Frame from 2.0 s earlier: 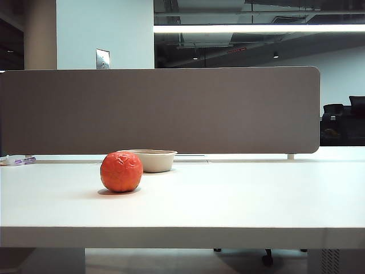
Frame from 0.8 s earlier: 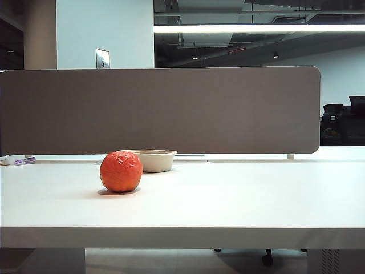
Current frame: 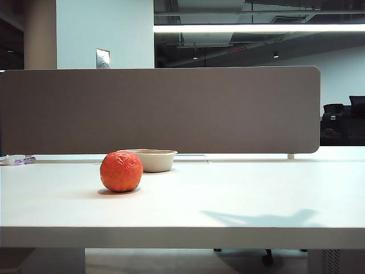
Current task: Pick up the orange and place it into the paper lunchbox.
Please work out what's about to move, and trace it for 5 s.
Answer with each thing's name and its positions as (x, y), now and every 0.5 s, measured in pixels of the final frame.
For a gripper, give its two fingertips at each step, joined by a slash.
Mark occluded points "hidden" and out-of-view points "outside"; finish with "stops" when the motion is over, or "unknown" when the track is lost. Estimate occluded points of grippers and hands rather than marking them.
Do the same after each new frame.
wrinkled orange: (121, 172) (121, 172) (121, 172) (123, 171) (125, 165) (135, 141) (157, 107) (153, 128) (156, 141) (159, 143) (154, 154)
robot's right gripper: outside (147, 32)/(148, 32) (93, 112)/(131, 118) (99, 169)/(137, 171) (103, 168)/(135, 170) (117, 136)/(146, 140) (142, 100)/(167, 106) (140, 118)/(162, 122) (142, 138)/(164, 140) (144, 141)/(168, 143) (142, 140)/(169, 142)

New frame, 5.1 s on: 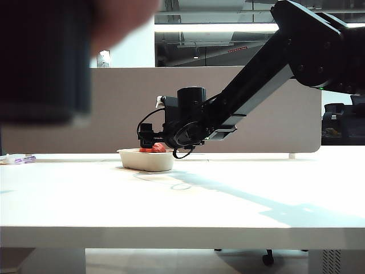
robot's left gripper: outside outside outside outside (57, 7)/(57, 7) (13, 32)/(13, 32) (11, 73)/(11, 73) outside outside outside outside
robot's right gripper: (142, 140)/(169, 141) (162, 79)/(162, 79) (197, 55)/(197, 56) outside outside (351, 2)/(351, 2) outside outside outside outside outside

